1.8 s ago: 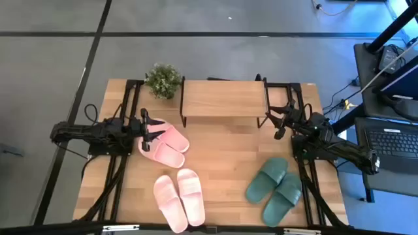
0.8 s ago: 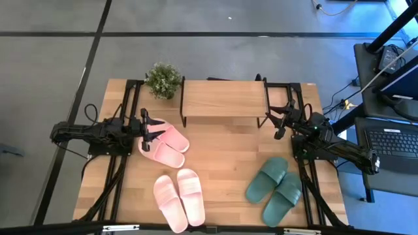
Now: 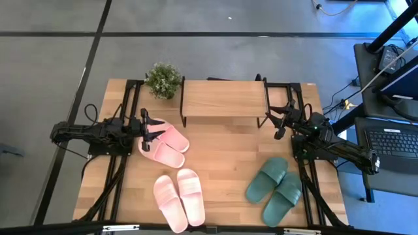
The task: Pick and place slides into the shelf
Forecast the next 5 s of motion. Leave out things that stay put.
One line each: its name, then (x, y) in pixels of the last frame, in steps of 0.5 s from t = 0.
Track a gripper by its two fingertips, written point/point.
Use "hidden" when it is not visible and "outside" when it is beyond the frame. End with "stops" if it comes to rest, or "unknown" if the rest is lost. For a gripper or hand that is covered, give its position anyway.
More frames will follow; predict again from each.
robot's right gripper: (266, 112)/(268, 107) (266, 112)/(268, 107) (266, 112)/(268, 107) (268, 111)/(270, 105) (268, 110)/(270, 105) (269, 110)/(270, 105) (272, 110)/(273, 104) (275, 113)/(275, 105) (252, 128)/(252, 121) (273, 166)/(277, 160) (281, 193)/(286, 189)

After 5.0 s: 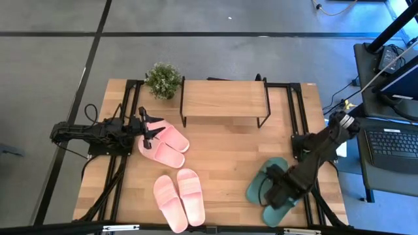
green slide sandal: (282, 199) (282, 199) (282, 199) (282, 199) (282, 199) (282, 199) (280, 198) (268, 203) (257, 208) (228, 170) (223, 114)
green slide sandal: (267, 180) (267, 180) (267, 180) (267, 180) (267, 180) (267, 179) (265, 178) (256, 175) (246, 171) stops
robot's right gripper: (281, 193)/(286, 189) (280, 204)/(285, 198) (282, 209)/(288, 200) (278, 209)/(285, 200) (287, 202)/(294, 194) (289, 193)/(294, 186) (292, 189)/(292, 189) (289, 197)/(289, 197) (260, 195)/(260, 195) (229, 158)/(229, 158) (225, 98)/(225, 98)

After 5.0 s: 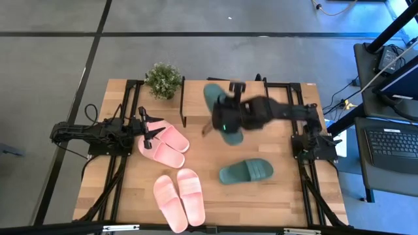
green slide sandal: (223, 114) (229, 107) (236, 100) (238, 97) stops
robot's right gripper: (225, 98)/(225, 98) (234, 78)/(234, 78) (241, 84)/(241, 84) (242, 87)/(242, 87) (241, 89)/(241, 87) (240, 91)/(241, 86) (242, 92)/(243, 86) (243, 92)/(244, 86) (242, 95)/(243, 89) (240, 96)/(241, 90) (227, 103)/(229, 96)

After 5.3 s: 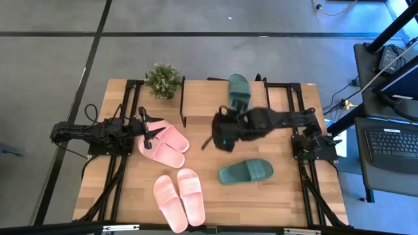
robot's right gripper: (221, 127)/(224, 119) (229, 159)/(233, 152) (252, 173)/(256, 167) (262, 171)/(267, 165) (252, 175)/(257, 170) (252, 177)/(258, 171) (249, 179)/(257, 169) (245, 177)/(254, 168) (250, 177)/(258, 169) (258, 173)/(264, 166) (259, 168)/(260, 167)

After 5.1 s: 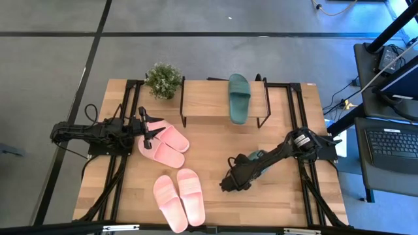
green slide sandal: (248, 170) (240, 183) (222, 134) (211, 101) (213, 95) (214, 97) (215, 97) stops
robot's right gripper: (259, 167)/(259, 167) (241, 170)/(241, 170) (216, 117)/(216, 117) (220, 80)/(220, 80) (218, 84)/(218, 84) (219, 83)/(219, 82) (220, 85)/(220, 85) (220, 84)/(220, 84) (221, 87)/(221, 87) (220, 88)/(220, 88) (220, 92)/(222, 86)

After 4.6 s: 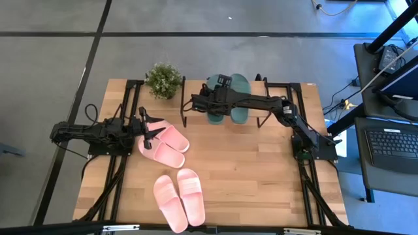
robot's right gripper: (220, 89)/(221, 88) (220, 92)/(222, 86) (221, 94)/(224, 87) (220, 98)/(223, 91) (219, 99)/(222, 91) (222, 95)/(225, 87) (222, 105)/(226, 97) (234, 140)/(236, 131) (224, 188)/(223, 179) (212, 187)/(211, 177) (200, 194)/(198, 186)

